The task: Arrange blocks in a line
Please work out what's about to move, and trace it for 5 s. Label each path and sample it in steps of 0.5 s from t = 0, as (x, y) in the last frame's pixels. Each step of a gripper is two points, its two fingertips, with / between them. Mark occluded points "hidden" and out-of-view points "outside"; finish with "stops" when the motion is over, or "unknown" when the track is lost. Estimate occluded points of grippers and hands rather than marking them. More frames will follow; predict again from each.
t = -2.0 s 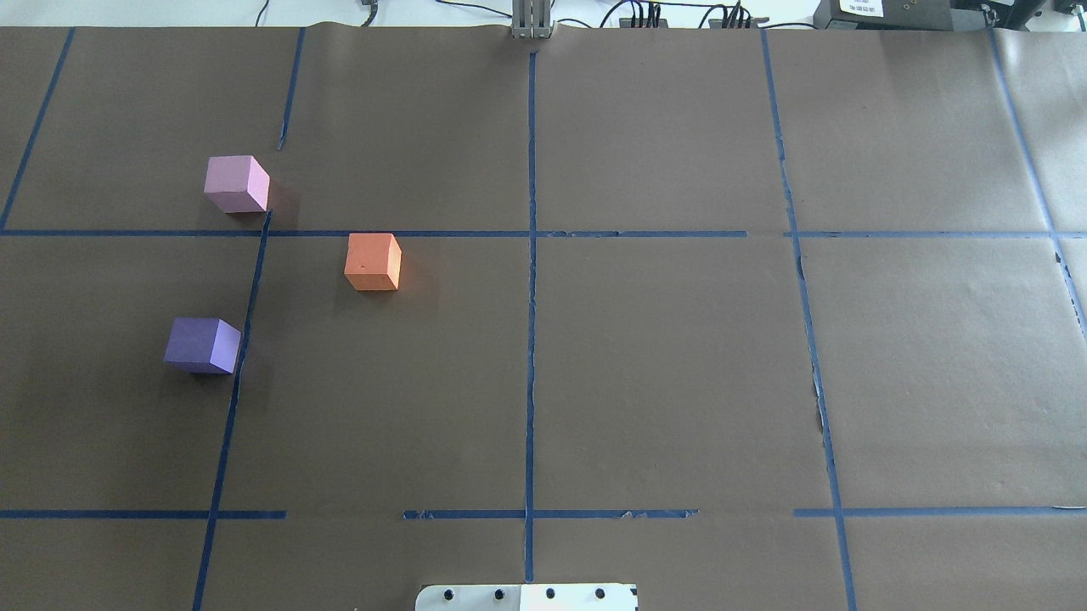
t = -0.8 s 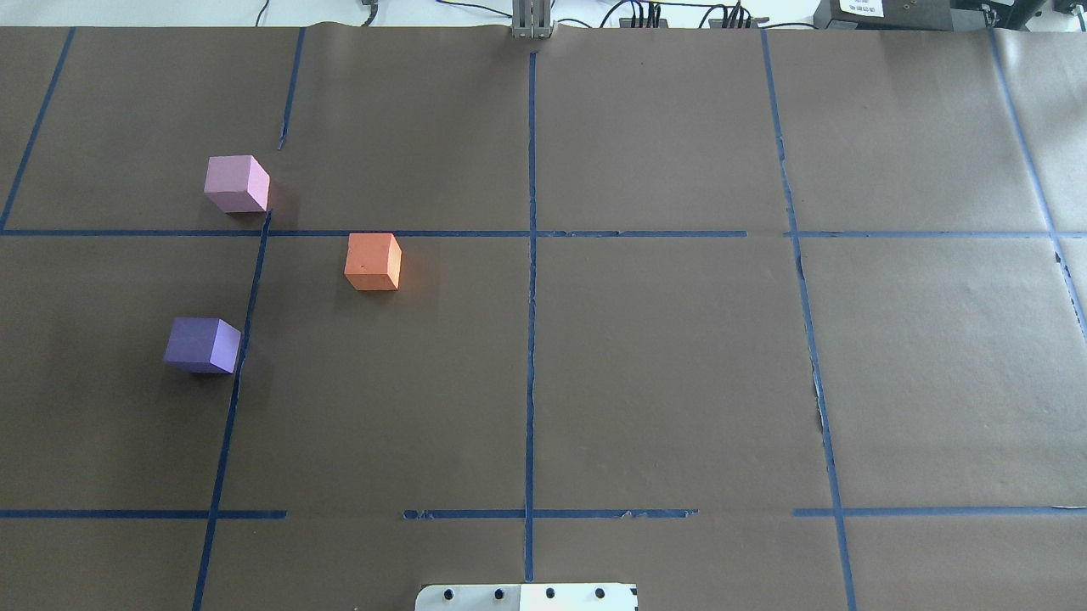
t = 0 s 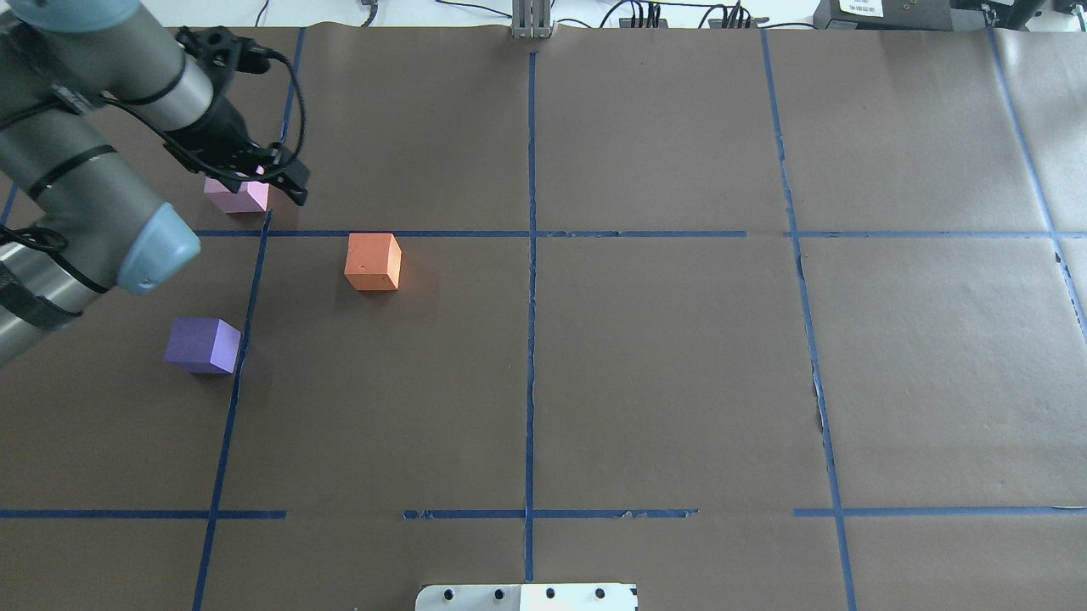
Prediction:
orange block: (372, 261) (372, 261) (372, 261) (372, 261) (372, 261) (371, 258) (360, 251) (235, 230) (190, 249) (203, 245) (206, 246)
robot's left gripper: (241, 189)/(301, 201) (330, 224)/(391, 233) (338, 247)/(399, 248) (344, 258)/(403, 260) (340, 259)/(397, 261) (350, 264)/(394, 265) (329, 220)/(365, 220) (212, 231)/(247, 233) (179, 247)/(212, 250) (193, 243)/(225, 246) (195, 247)/(227, 249)

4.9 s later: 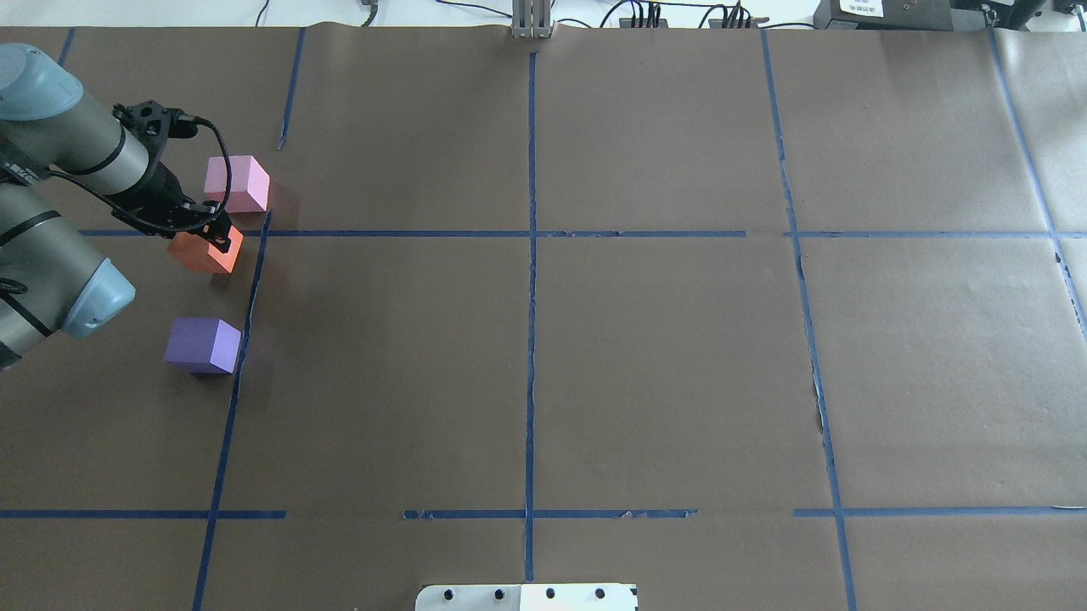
robot's left gripper: (194, 247)/(227, 249) (200, 249)/(232, 250) (205, 259)/(237, 260) (210, 265)/(241, 265) (195, 262)/(248, 263) (175, 227)/(233, 228) (108, 172)/(175, 173) (93, 168)/(159, 173) (34, 164)/(98, 179) outside outside

